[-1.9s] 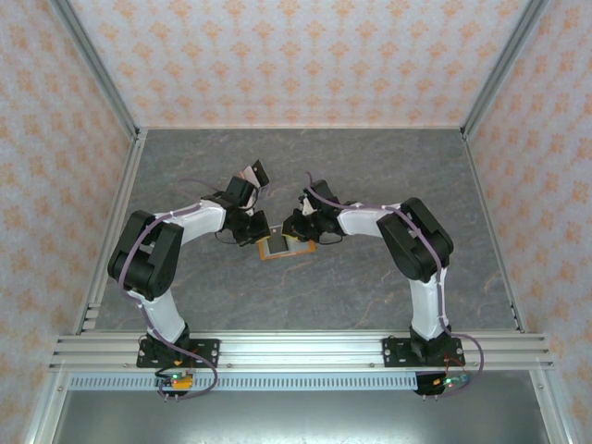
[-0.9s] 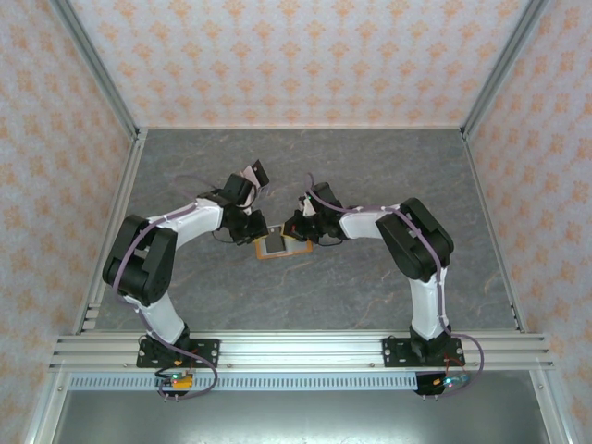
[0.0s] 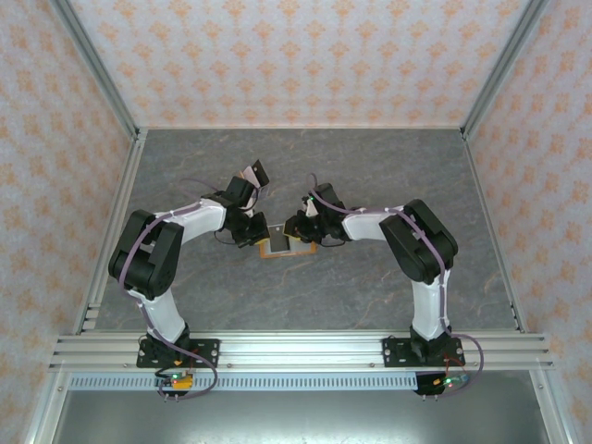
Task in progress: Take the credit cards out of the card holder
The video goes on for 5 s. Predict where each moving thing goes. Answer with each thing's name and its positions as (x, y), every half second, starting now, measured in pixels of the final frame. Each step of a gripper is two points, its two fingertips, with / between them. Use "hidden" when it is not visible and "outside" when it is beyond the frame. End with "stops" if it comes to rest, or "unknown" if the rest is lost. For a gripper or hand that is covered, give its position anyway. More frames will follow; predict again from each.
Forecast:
black credit card: (278, 239) (279, 239) (285, 237) (286, 237) (286, 237) (287, 236) (293, 233) (299, 230) (298, 218) (291, 206) (289, 204)
robot's left gripper: (266, 240)/(267, 239) (266, 240)/(267, 239) (266, 239)/(267, 239) (270, 234)/(271, 233) (276, 236)/(276, 236) (275, 236)/(276, 236) (275, 236)/(276, 236) (273, 236)/(275, 235) (266, 220)/(280, 211) (280, 213)/(290, 204) (285, 205)/(285, 205)
robot's right gripper: (284, 232)/(288, 234) (286, 233)/(287, 233) (293, 230)/(293, 230) (294, 230)/(295, 230) (294, 231)/(295, 232) (294, 230)/(295, 231) (298, 230)/(298, 230) (302, 226)/(303, 226) (307, 212)/(307, 212) (298, 198)/(298, 198) (301, 198)/(303, 200)

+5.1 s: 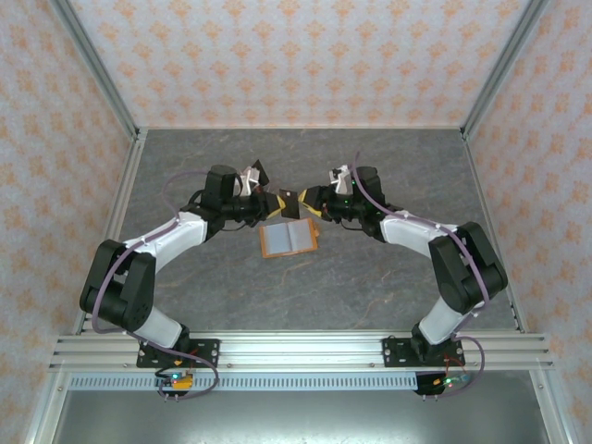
black credit card: (290, 204) (280, 184) (270, 163) (276, 164) (274, 169) (269, 173) (266, 173) stops
robot's left gripper: (284, 206)/(284, 206) (250, 193)/(250, 193) (254, 168)/(254, 168) (260, 169)/(260, 169) (261, 176)/(265, 175) (264, 179)/(274, 175) (233, 181)/(255, 170) (205, 213)/(235, 198) (225, 226)/(249, 210) (260, 235)/(271, 229) (266, 241)/(275, 234)
robot's right gripper: (300, 199)/(305, 204) (313, 202)/(335, 214) (322, 212)/(350, 220) (323, 216)/(352, 222) (324, 215)/(352, 220) (324, 216)/(352, 221) (296, 221)/(323, 220) (278, 240)/(298, 238) (288, 243)/(302, 242) stops

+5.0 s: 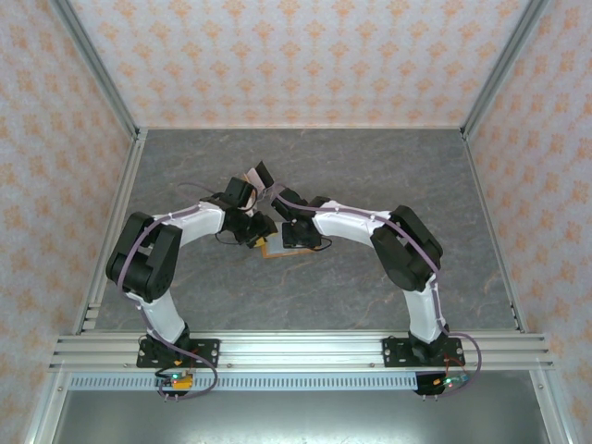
robot's left gripper: (266, 241)/(275, 234) (269, 240)/(278, 233) (267, 240)/(278, 233) (268, 241)/(279, 234) (270, 240)/(281, 232) (277, 238)/(285, 233) (277, 238)/(284, 234) (278, 238)/(284, 234) (276, 240)/(283, 235) (278, 241)/(286, 237) (281, 241)/(287, 238)

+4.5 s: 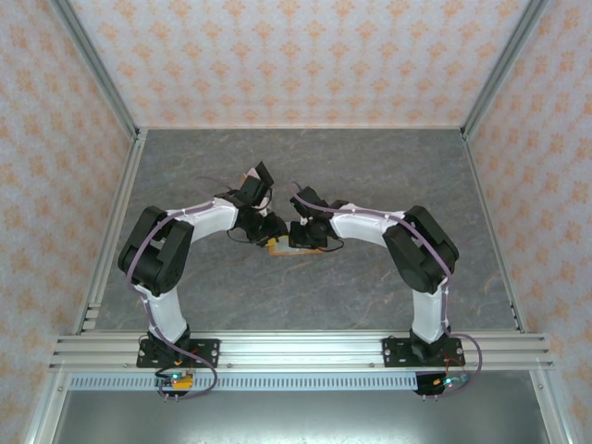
robot's left gripper: (278, 241)/(286, 237) (281, 241)/(287, 238) (284, 239)/(284, 239) (290, 234)/(299, 229) (309, 226)/(318, 222) (287, 223)/(293, 219) (267, 232)/(276, 225) (278, 238)/(288, 233) stops
robot's right gripper: (294, 244)/(300, 244) (294, 244)/(299, 244) (295, 244)/(304, 245) (310, 229)/(320, 230) (326, 219)/(337, 222) (303, 227)/(313, 228) (297, 240)/(309, 240) (302, 240)/(310, 240) stops

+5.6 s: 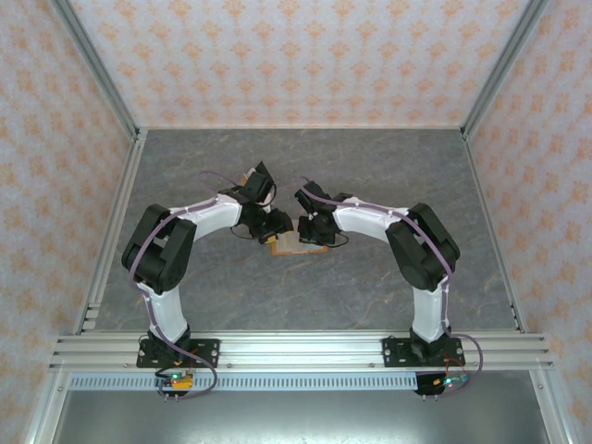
gold card with black stripe: (290, 238) (290, 238) (298, 237) (305, 236) (310, 236) (311, 237) (309, 238) (307, 238) (307, 238) (301, 235) (286, 220)
robot's left gripper: (277, 238)/(290, 232) (280, 238)/(293, 232) (285, 237)/(295, 233) (297, 229)/(307, 223) (307, 229)/(317, 223) (297, 230)/(304, 227) (297, 235)/(303, 231) (298, 235)/(304, 232) (298, 235)/(301, 233) (298, 233)/(298, 232) (276, 217)/(276, 217)
robot's right gripper: (306, 240)/(311, 240) (306, 240)/(311, 240) (306, 240)/(311, 240) (312, 233)/(320, 235) (320, 231)/(326, 233) (317, 234)/(320, 234) (315, 237)/(320, 238) (313, 238)/(318, 239) (314, 238)/(318, 238) (314, 237)/(317, 238) (308, 235)/(317, 236)

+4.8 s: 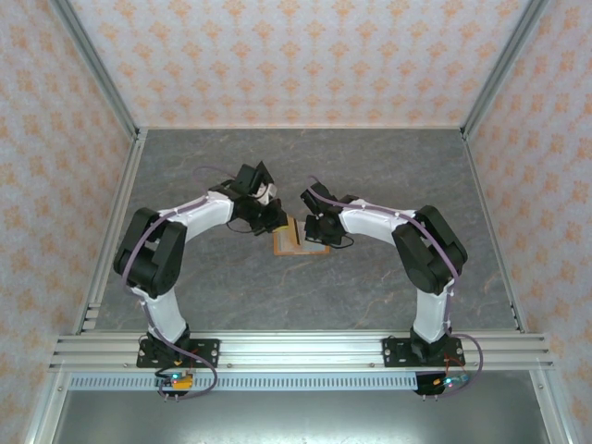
gold card with black stripe: (293, 230) (275, 204) (263, 185) (258, 180) (253, 184) (250, 186) stops
robot's left gripper: (287, 226)/(288, 226) (261, 199)/(261, 199) (254, 181)/(254, 181) (252, 178)/(252, 178) (238, 199)/(246, 186) (203, 224)/(224, 202) (202, 226)/(224, 204) (204, 226)/(226, 204) (208, 228)/(229, 207) (223, 230)/(247, 211) (234, 234)/(258, 217)
robot's right gripper: (314, 237)/(318, 238) (286, 208)/(303, 216) (271, 177)/(280, 193) (269, 178)/(272, 185) (264, 187)/(264, 187) (256, 190)/(256, 190) (252, 183)/(252, 183) (249, 188)/(260, 185) (283, 203)/(305, 202) (295, 233)/(315, 232) (302, 234)/(320, 234)

